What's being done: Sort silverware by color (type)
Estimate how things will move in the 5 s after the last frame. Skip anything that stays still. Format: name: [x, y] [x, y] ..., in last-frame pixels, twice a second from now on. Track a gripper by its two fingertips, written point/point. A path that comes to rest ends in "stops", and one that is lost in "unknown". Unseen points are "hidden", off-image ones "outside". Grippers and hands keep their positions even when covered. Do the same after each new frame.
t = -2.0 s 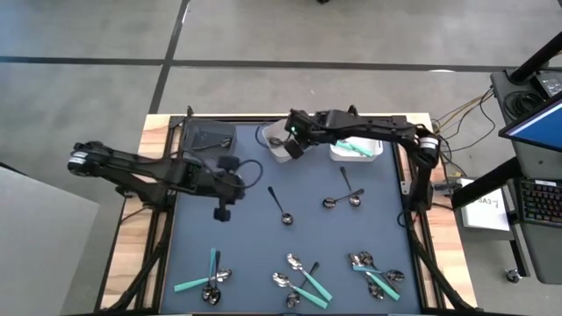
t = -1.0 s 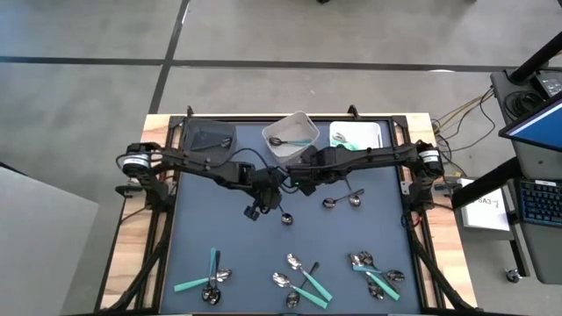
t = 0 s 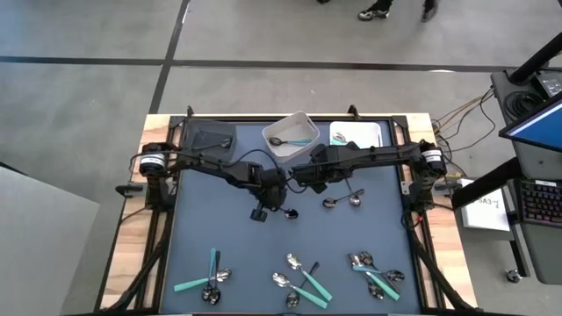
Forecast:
black-handled spoon: [277, 206] [262, 208] [241, 175] [221, 140] [213, 137] [212, 139] [212, 140] hidden hidden hidden hidden
robot's left gripper: [272, 208]/[272, 208] [260, 212]/[260, 212] [243, 200]/[243, 200] [223, 143]/[223, 143] [202, 133]/[202, 133] [206, 135]/[208, 138] [235, 150]/[236, 153] [249, 158]/[248, 163] [256, 160]/[253, 164] [262, 145]/[259, 150] [270, 147]/[268, 152]
robot's right gripper: [334, 166]/[338, 163] [338, 146]/[342, 143] [340, 141]/[344, 138] [340, 141]/[344, 139] [338, 143]/[343, 140] [338, 149]/[342, 146] [337, 180]/[340, 176] [347, 199]/[348, 195] [351, 199]/[353, 194] [346, 199]/[346, 195] [340, 199]/[340, 197]

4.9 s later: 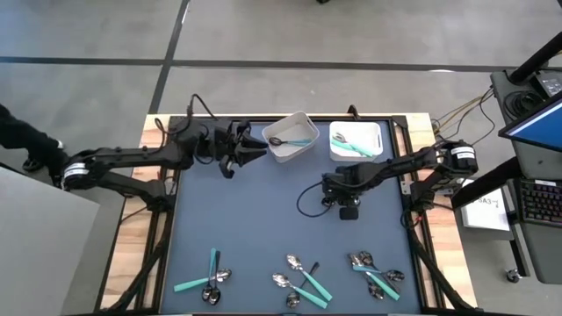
black-handled spoon: [341, 198] [340, 196] [332, 181] [314, 158] [314, 142] [321, 131] [319, 131] [309, 133] [301, 133] [299, 134] [266, 139]
robot's left gripper: [269, 146]/[267, 151] [268, 147]/[265, 153] [276, 159]/[274, 164] [284, 138]/[285, 143] [313, 130]/[314, 137] [292, 135]/[294, 143] [300, 129]/[304, 134] [305, 129]/[309, 134] [299, 120]/[303, 124] [302, 123]/[302, 123] [264, 115]/[264, 115]
robot's right gripper: [340, 199]/[340, 197] [340, 199]/[340, 199] [334, 185]/[334, 185] [315, 158]/[315, 158] [315, 140]/[315, 140] [324, 130]/[324, 130] [322, 132]/[322, 132] [314, 132]/[314, 132] [307, 130]/[307, 130] [308, 131]/[309, 130] [319, 141]/[324, 134]

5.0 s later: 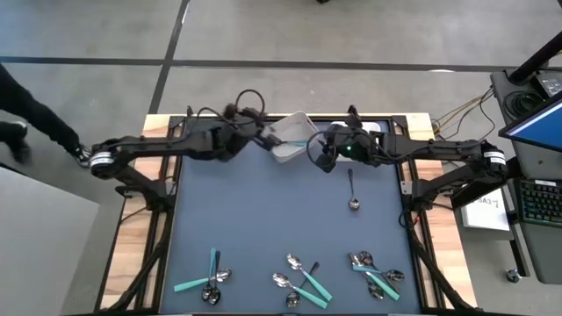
black-handled spoon: [266, 139] [230, 143] [214, 145] [211, 145] hidden hidden hidden hidden hidden hidden hidden
black-handled spoon: [352, 191] [352, 191] [352, 191] [352, 191] [352, 191] [351, 191] [348, 191] [345, 191] [343, 190] [343, 190] [332, 186]
robot's left gripper: [264, 115]/[264, 115] [214, 117]/[214, 117] [205, 124]/[207, 125] [216, 128]/[220, 130] [269, 162]/[271, 167] [282, 173]/[283, 178] [279, 167]/[280, 172] [272, 157]/[273, 162] [273, 150]/[274, 156] [256, 125]/[257, 133] [255, 145]/[257, 150]
robot's right gripper: [319, 141]/[324, 134] [322, 142]/[326, 137] [322, 144]/[326, 139] [324, 148]/[328, 144] [352, 182]/[357, 179] [354, 194]/[359, 192] [356, 195]/[361, 193] [345, 190]/[348, 189] [344, 191]/[347, 190] [344, 190]/[344, 190] [335, 185]/[335, 185]

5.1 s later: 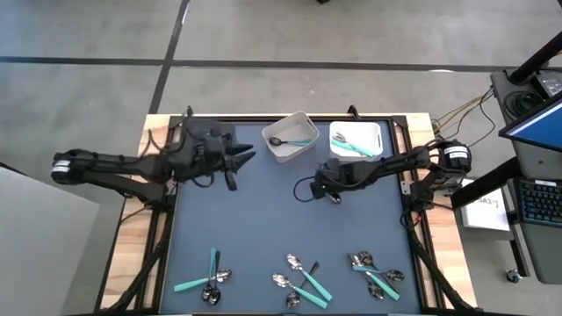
black-handled spoon: [328, 184] [292, 173] [279, 167] [272, 160] [270, 162] [246, 157] [221, 152] [210, 150] [210, 151] hidden hidden
robot's left gripper: [254, 147]/[256, 152] [251, 159]/[253, 162] [259, 157]/[262, 160] [267, 154]/[270, 158] [267, 154]/[268, 154] [267, 153]/[267, 153] [235, 130]/[235, 130] [205, 127]/[205, 127] [211, 133]/[212, 135] [228, 141]/[230, 144] [247, 166]/[246, 169]
robot's right gripper: [327, 182]/[327, 182] [287, 173]/[287, 173] [281, 165]/[281, 165] [272, 160]/[272, 160] [271, 161]/[271, 161] [273, 164]/[276, 160] [292, 170]/[296, 165] [296, 175]/[300, 172] [295, 184]/[299, 181] [298, 196]/[302, 193] [328, 216]/[332, 213]

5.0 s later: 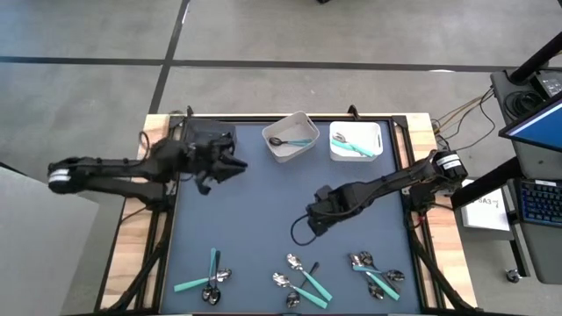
robot's left gripper: [247, 166]/[246, 169] [249, 184]/[247, 187] [251, 251]/[250, 252] [216, 273]/[216, 275] [210, 273]/[211, 276] [224, 260]/[225, 261] [222, 249]/[225, 249] [218, 255]/[221, 255] [216, 253]/[219, 254] [211, 270]/[216, 271] [209, 271]/[217, 272]
robot's right gripper: [328, 216]/[332, 213] [326, 213]/[329, 210] [326, 218]/[329, 214] [327, 222]/[330, 219] [324, 223]/[327, 220] [319, 225]/[321, 221] [317, 225]/[319, 222] stops

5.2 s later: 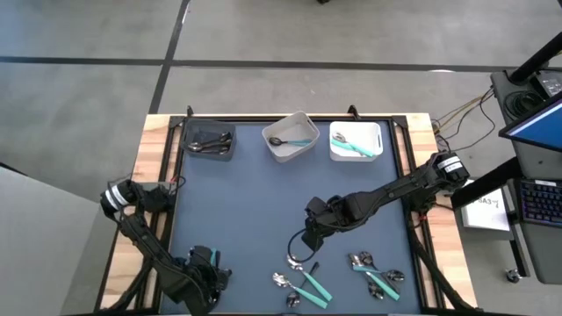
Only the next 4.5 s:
blue-handled spoon: [210, 275] hidden hidden hidden [217, 264] [234, 220] [254, 172] [280, 123] [291, 127] [292, 140]
robot's left gripper: [206, 270]/[213, 272] [209, 268]/[211, 269] [210, 267]/[211, 267] [209, 265]/[209, 265] [223, 258]/[223, 258] [238, 219]/[238, 219] [260, 164]/[260, 164] [284, 118]/[284, 118] [294, 115]/[295, 116] [293, 120]/[293, 120]
robot's right gripper: [313, 226]/[316, 223] [313, 226]/[316, 223] [313, 226]/[316, 223] [313, 226]/[316, 223] [313, 226]/[316, 223] [307, 227]/[310, 224] [305, 205]/[307, 203] [331, 172]/[335, 171] [334, 168]/[338, 166] [336, 169]/[340, 168]

